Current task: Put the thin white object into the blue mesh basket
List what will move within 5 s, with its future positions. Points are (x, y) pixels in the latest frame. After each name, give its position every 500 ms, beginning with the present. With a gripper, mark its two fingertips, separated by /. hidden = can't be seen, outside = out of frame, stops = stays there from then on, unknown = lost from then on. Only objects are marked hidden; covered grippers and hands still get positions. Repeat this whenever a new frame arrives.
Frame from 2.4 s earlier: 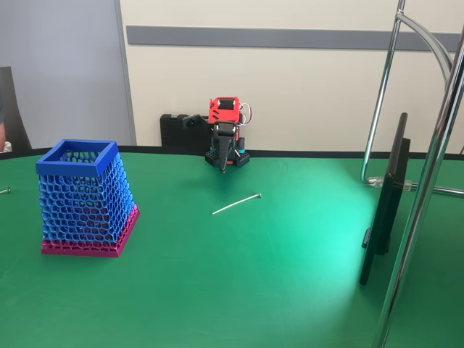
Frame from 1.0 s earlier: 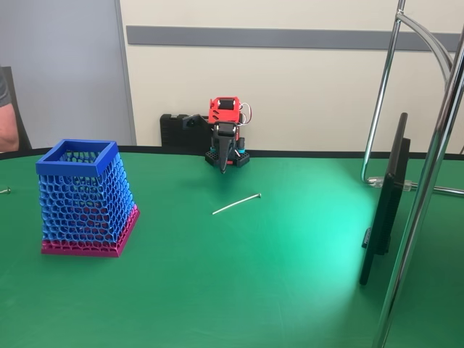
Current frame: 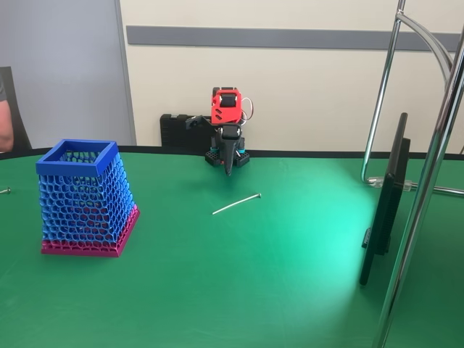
thin white stick with metal head: (237, 203) (237, 203) (237, 203) (237, 203) (237, 203) (237, 203) (237, 203) (237, 203) (237, 202) (233, 198) (224, 178)
gripper: (228, 176)/(228, 176) (231, 178)/(232, 177) (239, 180)/(241, 180) (242, 184)/(244, 186) (245, 187)/(248, 190) (247, 190)/(249, 194) (249, 192)/(252, 197) (250, 194)/(253, 199) (252, 194)/(255, 198) (252, 193)/(252, 193) (247, 179)/(247, 179)

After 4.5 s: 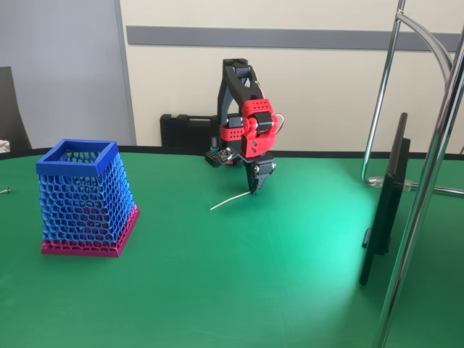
thin white stick with metal head: (233, 198) (224, 178) (185, 164) (146, 149) (113, 142) (103, 146) (83, 143) (72, 141) (61, 162) (58, 168) (58, 168)
gripper: (252, 193)/(252, 193) (247, 179)/(247, 179) (204, 153)/(204, 152) (165, 148)/(165, 147) (129, 141)/(128, 140) (112, 143)/(111, 142) (85, 136)/(84, 135) (69, 135)/(68, 134) (56, 120)/(45, 108) (73, 107)/(66, 98) (156, 121)/(156, 121)

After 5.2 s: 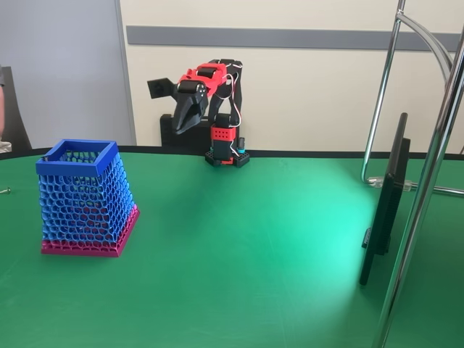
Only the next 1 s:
gripper: (173, 131)/(173, 131) (205, 163)/(205, 163) (213, 172)/(213, 172)

